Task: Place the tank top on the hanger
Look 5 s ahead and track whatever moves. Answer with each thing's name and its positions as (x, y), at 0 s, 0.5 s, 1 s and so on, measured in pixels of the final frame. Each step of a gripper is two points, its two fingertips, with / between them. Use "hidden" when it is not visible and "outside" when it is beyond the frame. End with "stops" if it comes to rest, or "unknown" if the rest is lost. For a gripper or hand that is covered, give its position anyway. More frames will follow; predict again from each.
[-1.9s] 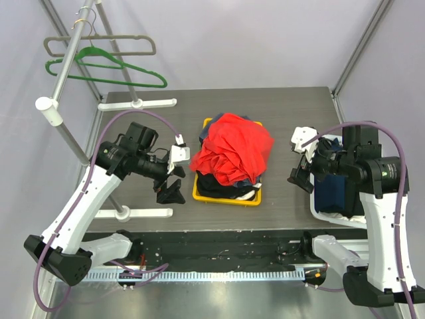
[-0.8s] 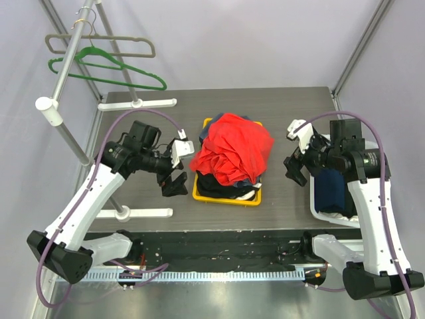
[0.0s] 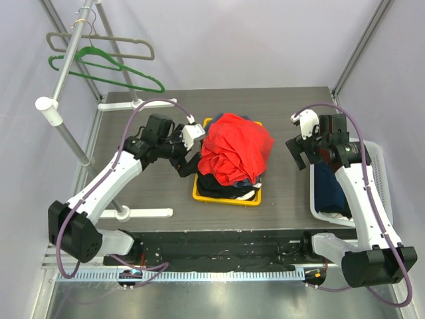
red tank top: (233, 149) (233, 149) (233, 149) (233, 149) (233, 148) (234, 145) (253, 125) (275, 108) (285, 102) (287, 101) (290, 100)
yellow bin of clothes: (229, 160) (229, 160) (229, 160) (229, 160) (229, 159) (230, 157) (247, 137) (269, 120) (280, 114) (282, 114) (284, 113)
robot's left gripper: (187, 151)/(198, 170) (196, 151)/(206, 169) (187, 149)/(199, 167) (171, 146)/(186, 165) (163, 145)/(179, 163) stops
robot's right gripper: (298, 160)/(320, 147) (267, 171)/(281, 154) (253, 205)/(253, 183) (239, 211)/(239, 190) (236, 212)/(236, 195) (236, 202)/(236, 196) (252, 179)/(254, 174) (271, 159)/(273, 155) (288, 151)/(290, 146) (291, 148)/(296, 132) (257, 141)/(263, 125)

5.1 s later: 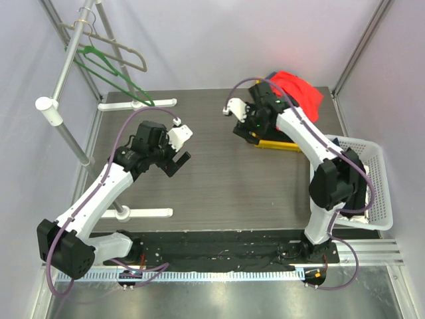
red tank top: (290, 100) (290, 100) (290, 100) (299, 97) (315, 96) (320, 96) (324, 96) stops
yellow bin of clothes: (284, 113) (284, 113) (284, 112) (295, 111) (312, 110) (317, 110) (321, 110) (325, 110) stops
robot's right gripper: (250, 142)/(256, 125) (236, 141)/(246, 125) (251, 135)/(264, 120) (264, 130)/(277, 116) (280, 125)/(296, 112) (291, 124)/(308, 112) (290, 124)/(307, 112) (260, 112)/(278, 100) (306, 81)/(331, 77) (335, 80)/(358, 82) (332, 95)/(347, 96)

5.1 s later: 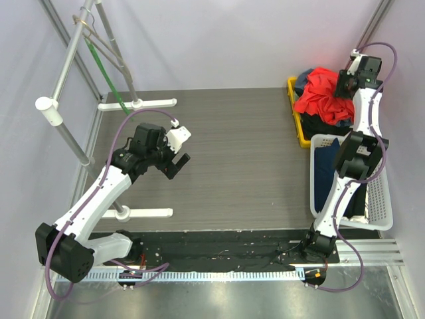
red tank top: (327, 96) (327, 96) (331, 92) (324, 88) (279, 112) (225, 145) (212, 166) stops
robot's left gripper: (164, 150)/(180, 168) (164, 150)/(180, 168) (164, 150)/(180, 168) (164, 149)/(180, 167) (164, 142)/(181, 161) (164, 142)/(180, 160) (164, 147)/(180, 166) (186, 165)/(195, 187) (194, 172)/(201, 193) (195, 178)/(199, 187) (196, 183)/(196, 184)
robot's right gripper: (335, 95)/(344, 96) (342, 94)/(342, 94) (352, 62)/(352, 62) (324, 48)/(324, 48) (280, 55)/(280, 55) (245, 69)/(248, 66) (254, 105)/(272, 98) (253, 156)/(266, 145) (242, 182)/(249, 170) (234, 184)/(241, 174) (238, 181)/(238, 180)

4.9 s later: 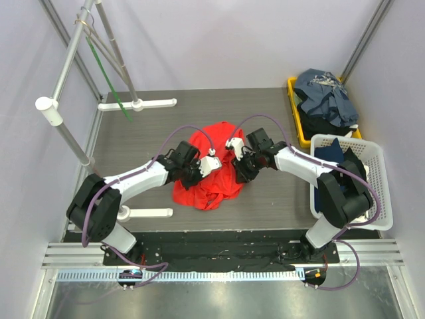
red tank top: (212, 166) (212, 165) (212, 164) (210, 164) (209, 165) (208, 164) (219, 140) (223, 119) (227, 102) (229, 84) (222, 68)
robot's left gripper: (196, 183)/(196, 184) (194, 181)/(194, 181) (179, 143)/(179, 143) (172, 142)/(172, 142) (171, 143)/(171, 144) (165, 135)/(165, 136) (146, 107)/(146, 107) (130, 74)/(130, 74) (126, 60)/(126, 61) (137, 39)/(138, 39) (124, 22)/(124, 22)
robot's right gripper: (237, 182)/(239, 180) (239, 179)/(239, 179) (248, 141)/(248, 141) (237, 174)/(244, 165) (238, 176)/(240, 173) (248, 154)/(248, 154) (297, 90)/(297, 90) (340, 60)/(340, 60) (356, 47)/(356, 47) (342, 22)/(342, 22) (360, 24)/(360, 24)

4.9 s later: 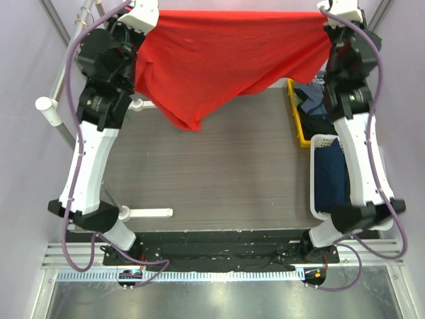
red tank top: (222, 56) (224, 127) (223, 148) (224, 154) (224, 156) (224, 156) (224, 156) (224, 156) (224, 156) (224, 160) (224, 162)
robot's left gripper: (120, 15)/(121, 16) (182, 152)/(183, 152) (174, 197)/(174, 198) (166, 195)/(163, 206) (175, 172)/(173, 196) (189, 172)/(190, 194) (191, 174)/(193, 196) (191, 177)/(192, 199) (190, 178)/(191, 199) (189, 178)/(189, 200) (188, 168)/(189, 191)
robot's right gripper: (361, 15)/(361, 15) (296, 140)/(296, 140) (303, 191)/(303, 191) (308, 197)/(310, 188) (280, 179)/(287, 164) (245, 177)/(252, 166) (246, 176)/(250, 169) (249, 180)/(250, 177) (255, 177)/(255, 177) (274, 203)/(274, 203) (269, 194)/(272, 180)

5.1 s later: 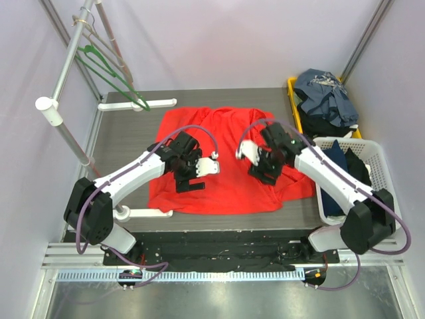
red tank top: (224, 162) (224, 162) (224, 162) (224, 162) (224, 165) (222, 177) (222, 179) (222, 179) (222, 179) (222, 179) (225, 174)
robot's left gripper: (187, 167)/(189, 190) (178, 157)/(184, 179) (170, 159)/(178, 180) (170, 159)/(178, 180) (166, 157)/(175, 178) (165, 154)/(173, 175) (173, 153)/(179, 174) (204, 135)/(208, 156) (220, 148)/(218, 169) (222, 170)/(222, 171) (210, 136)/(210, 136)
robot's right gripper: (265, 183)/(268, 169) (253, 107)/(264, 102) (243, 114)/(254, 111) (237, 121)/(244, 119) (235, 127)/(235, 127) (225, 182)/(225, 180) (244, 164)/(249, 155) (240, 172)/(247, 165) (241, 175)/(248, 168) (248, 170)/(249, 169) (260, 145)/(260, 145)

